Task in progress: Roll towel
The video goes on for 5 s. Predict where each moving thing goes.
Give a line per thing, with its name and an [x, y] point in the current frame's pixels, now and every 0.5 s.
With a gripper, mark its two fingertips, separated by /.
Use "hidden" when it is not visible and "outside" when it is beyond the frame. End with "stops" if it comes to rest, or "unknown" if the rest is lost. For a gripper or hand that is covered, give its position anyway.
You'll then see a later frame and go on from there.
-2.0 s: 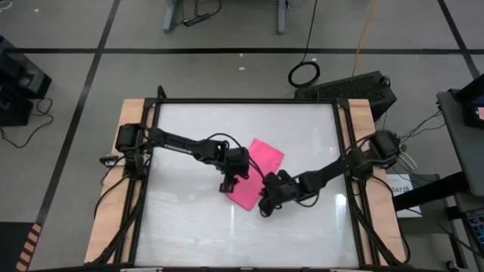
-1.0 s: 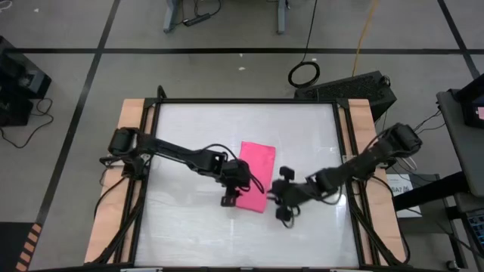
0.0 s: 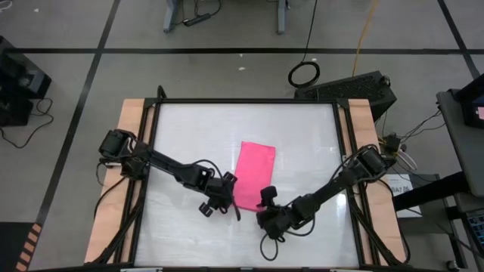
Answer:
robot's left gripper: [232, 197]/[227, 204] [233, 198]/[227, 205] [238, 198]/[233, 205] [237, 200]/[233, 208] [236, 207]/[235, 207] [233, 205]/[233, 206] [230, 203]/[230, 204] [231, 200]/[231, 200] [232, 196]/[232, 197] [232, 196]/[232, 196] [230, 200]/[230, 201]
robot's right gripper: [259, 214]/[257, 204] [260, 210]/[259, 204] [259, 207]/[259, 207] [257, 209]/[257, 209] [261, 211]/[261, 211] [261, 215]/[261, 215] [262, 204]/[265, 202] [263, 211]/[265, 202] [262, 207]/[263, 200] [256, 202]/[256, 202] [258, 202]/[258, 202]

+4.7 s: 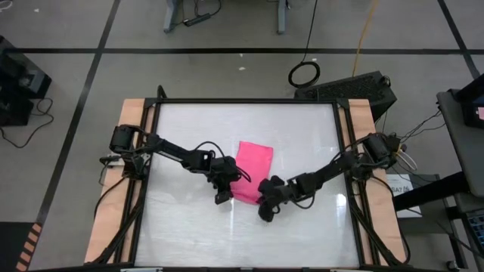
robot's right gripper: [257, 202]/[257, 202] [258, 201]/[258, 201] [258, 200]/[258, 200] [257, 199]/[257, 199] [257, 198]/[257, 198] [255, 196]/[255, 196] [257, 198]/[258, 197] [259, 201]/[260, 190] [259, 206]/[258, 195] [258, 200]/[258, 190] [257, 191]/[258, 184]

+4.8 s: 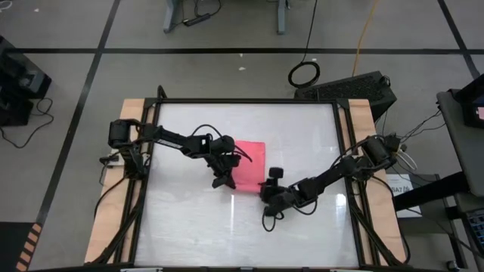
pink towel: [247, 167] [245, 168] [244, 169] [243, 170] [243, 171] [244, 173] [244, 181] stops
robot's left gripper: [235, 188]/[235, 188] [234, 189]/[234, 189] [233, 190]/[233, 190] [233, 191]/[232, 191] [233, 189]/[233, 189] [231, 192]/[231, 192] [223, 201]/[223, 201] stops
robot's right gripper: [257, 192]/[258, 185] [258, 194]/[259, 185] [257, 193]/[258, 185] [256, 194]/[257, 185] [258, 197]/[259, 190] [254, 197]/[254, 197] [251, 208]/[251, 208] [257, 204]/[257, 204] [256, 202]/[257, 198] [258, 202]/[258, 192] [258, 207]/[256, 196]

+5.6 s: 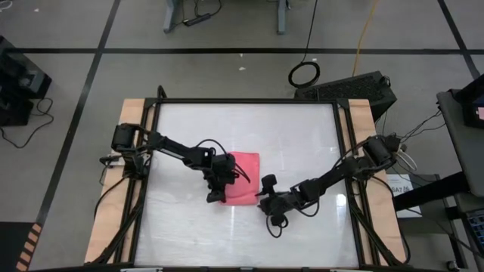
pink towel: [242, 178] [241, 178] [243, 179] [247, 181] [249, 185] [249, 186] [250, 185] [253, 185] [255, 188] [255, 192] [255, 195]
robot's left gripper: [223, 202]/[223, 202] [224, 202]/[224, 202] [227, 198]/[226, 199] [230, 191]/[227, 199] [227, 194]/[222, 203] [224, 204]/[220, 213] [225, 201]/[220, 211] [230, 188]/[226, 197] [232, 194]/[231, 196] [229, 205]/[229, 205] [231, 207]/[231, 207]
robot's right gripper: [257, 204]/[256, 195] [255, 197]/[254, 191] [255, 198]/[255, 197] [257, 206]/[257, 206] [256, 211]/[256, 211] [256, 210]/[256, 210] [256, 210]/[256, 210] [255, 211]/[255, 211] [255, 214]/[255, 214] [260, 218]/[260, 216] [268, 200]/[270, 194]

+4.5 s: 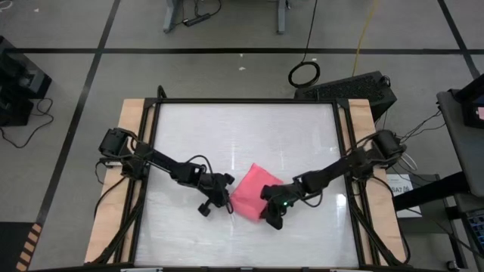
robot's left gripper: [229, 205]/[229, 205] [231, 207]/[231, 207] [235, 210]/[235, 210] [233, 212]/[233, 212] [233, 212]/[233, 212] [234, 212]/[233, 212] [238, 205]/[232, 216] [239, 198]/[233, 210] [248, 196]/[242, 209] [239, 212]/[233, 223] [239, 207]/[236, 219]
robot's right gripper: [260, 218]/[260, 216] [268, 200]/[270, 194] [264, 194]/[265, 193] [264, 186]/[265, 182] [263, 207]/[262, 194] [262, 215]/[262, 201] [262, 213]/[263, 206] stops

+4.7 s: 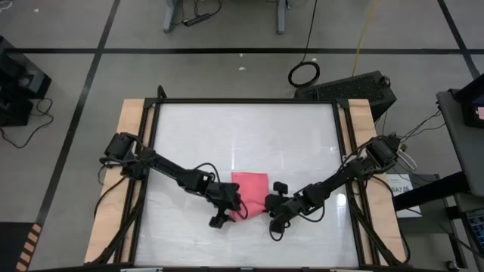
pink towel: [249, 196] [250, 196] [252, 196] [253, 197] [252, 198] [253, 197] [253, 196] [256, 195] [259, 196] [258, 198] [255, 200]
robot's left gripper: [241, 211]/[235, 223] [239, 206]/[238, 213] [237, 210]/[237, 211] [235, 209]/[235, 209] [235, 211]/[235, 211] [236, 206]/[236, 207] [237, 203]/[237, 204] [244, 190]/[242, 198] [244, 203]/[237, 213] [244, 200]/[236, 211] [241, 211]/[241, 212]
robot's right gripper: [264, 210]/[264, 207] [264, 210]/[264, 207] [264, 220]/[265, 218] [263, 218]/[263, 216] [266, 225]/[265, 212] [267, 222]/[265, 208] [265, 217]/[265, 207] [266, 213]/[266, 212] [267, 214]/[267, 214] [267, 216]/[267, 216] [270, 218]/[270, 216]

